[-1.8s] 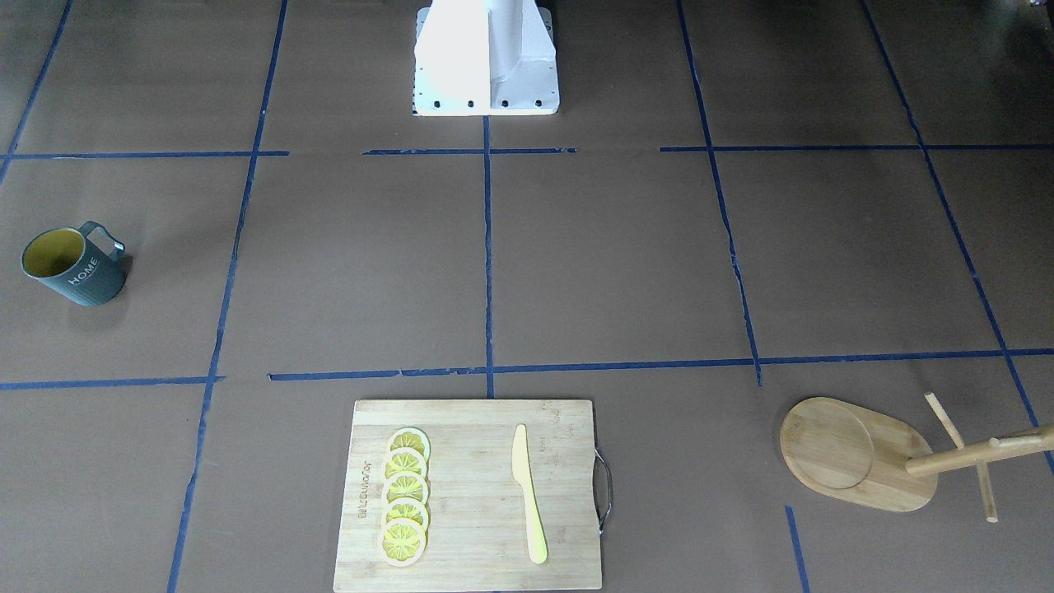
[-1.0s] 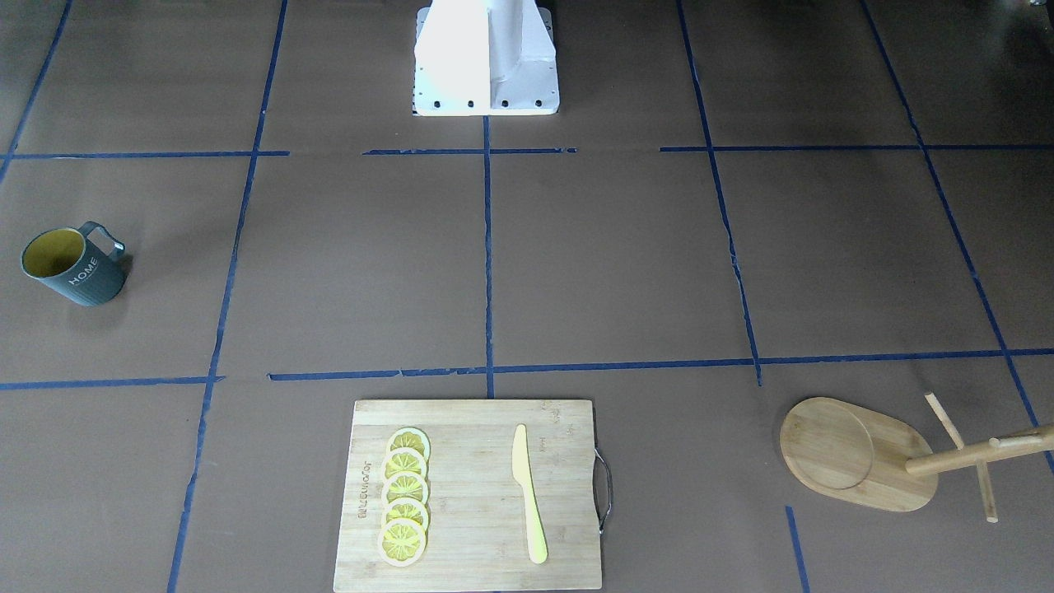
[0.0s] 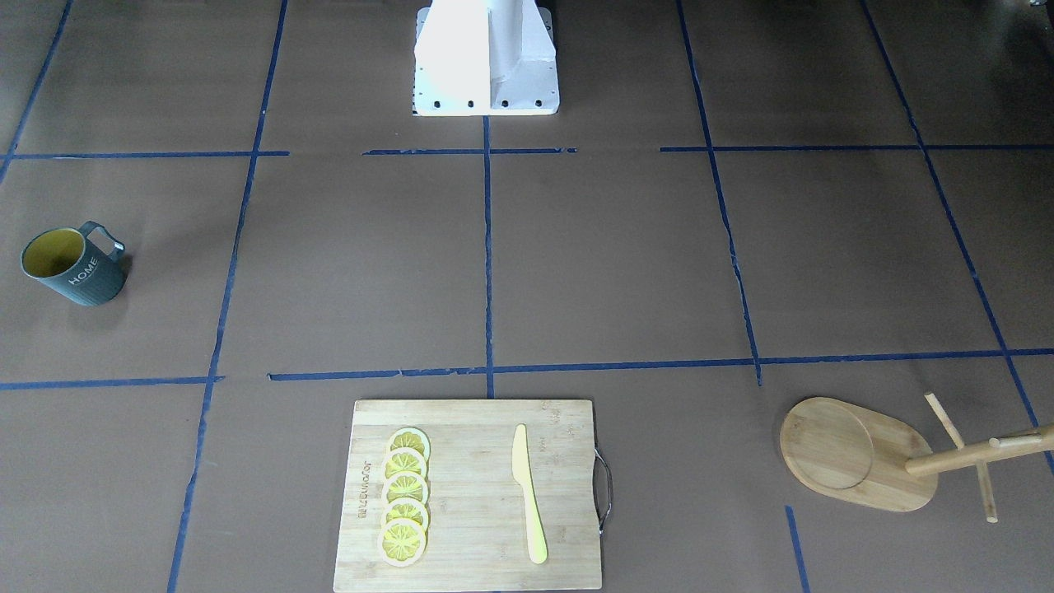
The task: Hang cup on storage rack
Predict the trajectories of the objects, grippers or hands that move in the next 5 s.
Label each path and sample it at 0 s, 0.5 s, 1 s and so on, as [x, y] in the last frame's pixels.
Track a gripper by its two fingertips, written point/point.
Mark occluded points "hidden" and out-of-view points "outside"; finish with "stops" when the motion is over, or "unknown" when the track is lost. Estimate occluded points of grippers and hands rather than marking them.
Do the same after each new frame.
blue mug with yellow interior: [76, 265] [76, 265] [76, 265] [76, 265] [97, 264] [155, 260] [278, 252] [432, 243] [476, 248] [478, 257] [478, 257]
robot's right gripper: outside outside [39, 232]/outside [53, 255]/outside [41, 260]/[23, 261] [86, 256]/[83, 256] [287, 239]/[284, 239] [425, 226]/[422, 226] [456, 236]/[453, 236] [458, 240]/[449, 239] [468, 233]/[411, 225]

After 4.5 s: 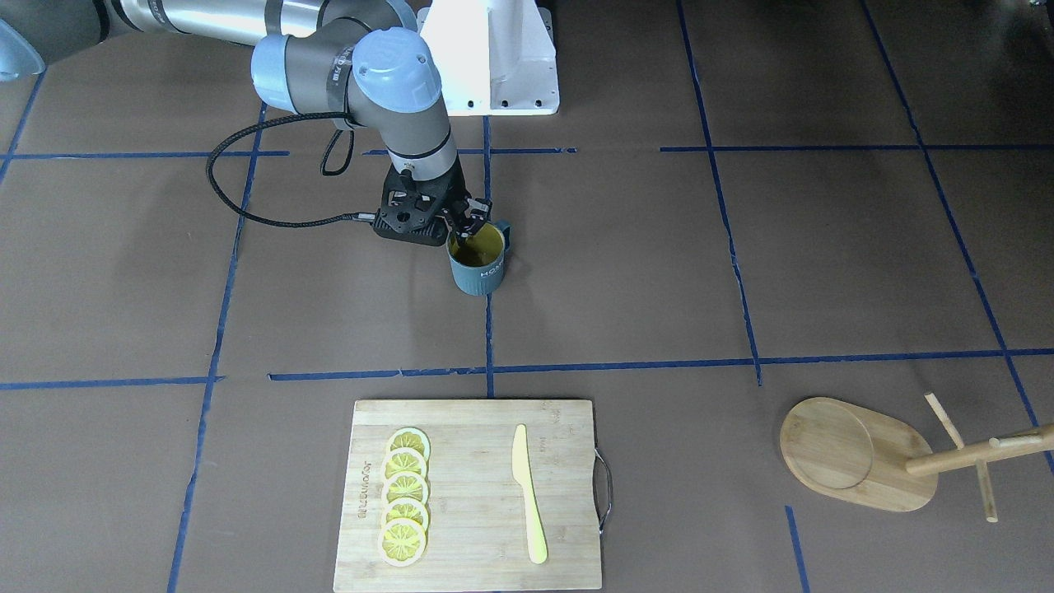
robot's left gripper: outside outside/[1052, 191] outside/[1001, 174] [875, 224]/[820, 188] [676, 243]/[623, 206] [583, 254]/[541, 214] [554, 250]/[514, 210] [536, 239]/[497, 203] [521, 241]/[486, 210] [522, 250]/[490, 225] [517, 251]/[491, 231]
robot's right gripper: [457, 240]/[450, 239] [469, 234]/[415, 226] [362, 227]/[302, 217] [232, 234]/[169, 228] [191, 232]/[128, 227] [182, 222]/[119, 217] [182, 225]/[119, 220] stops

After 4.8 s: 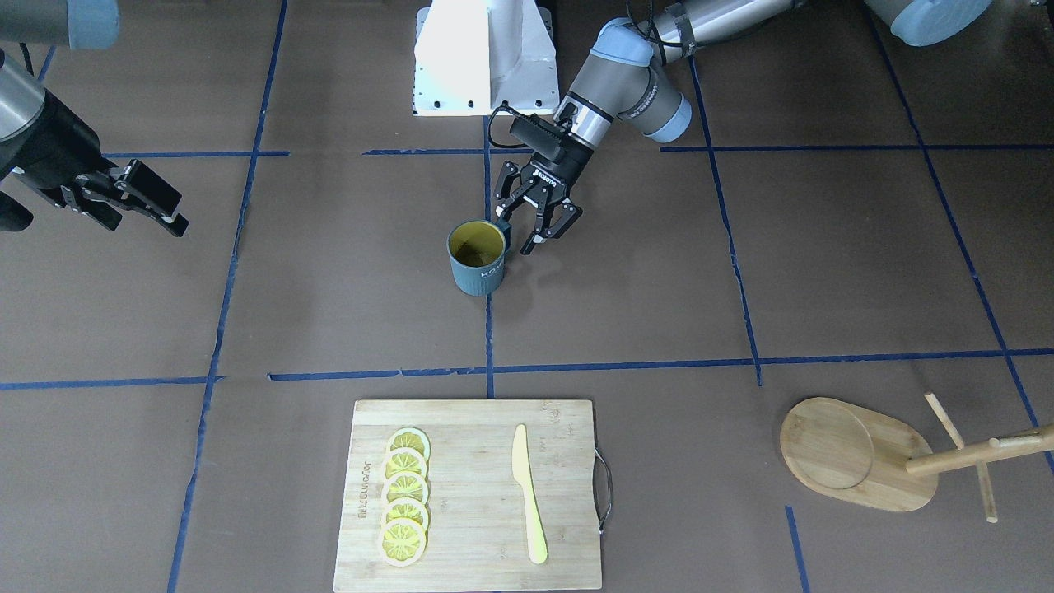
blue mug with yellow interior: [478, 257] [477, 256] [475, 256] [474, 255] [501, 281] [563, 319] [653, 367] [744, 394] [836, 417] [927, 441] [961, 448]
robot's left gripper: [519, 252]/[492, 231] [513, 248]/[490, 230] [507, 244]/[492, 232] [502, 240]/[492, 233] [513, 252]/[502, 245] [568, 297]/[556, 290] [656, 330]/[646, 324] [706, 340]/[703, 338] [793, 366]/[800, 366] [898, 389]/[914, 392] [937, 389]/[958, 393]
robot's right gripper: [183, 231]/[120, 225] [184, 230]/[121, 225] [184, 230]/[122, 225] [184, 232]/[121, 226] [182, 233]/[119, 227] [174, 237]/[112, 229] [172, 242]/[110, 234] stops

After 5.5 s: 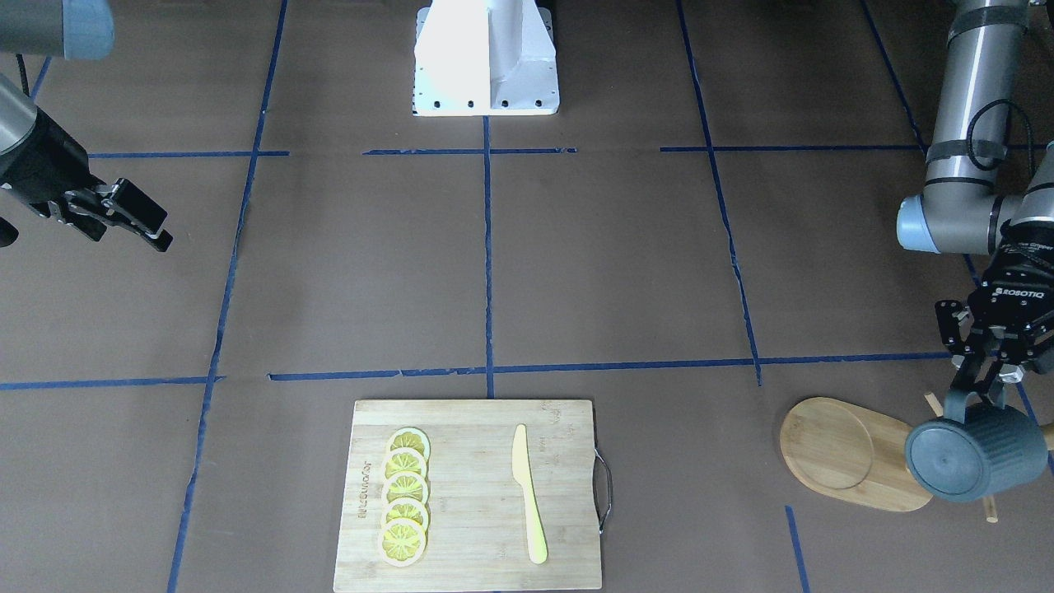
robot's left gripper: [955, 397]/[976, 403] [968, 400]/[990, 405] [968, 394]/[994, 400] [956, 386]/[1011, 400] [956, 352]/[1035, 358] [979, 348]/[1013, 334] [1026, 358]/[1015, 342] outside outside outside outside
robot's right gripper: [167, 246]/[104, 236] [167, 246]/[105, 237] [168, 246]/[106, 236] [169, 245]/[107, 236] [170, 245]/[107, 236] [170, 243]/[108, 235] [138, 257]/[72, 249] [82, 270]/[10, 265] outside outside outside

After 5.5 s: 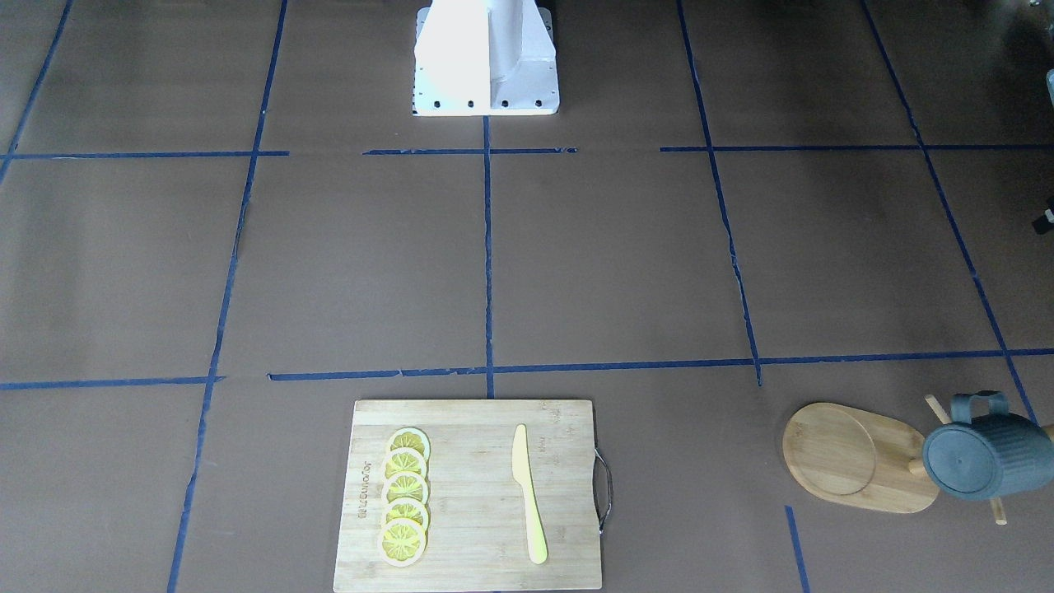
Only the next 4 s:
robot's left gripper: outside/[1033, 235] outside/[1028, 207] outside/[1032, 180] outside/[1034, 174] outside/[1034, 174] outside/[1052, 180] stops

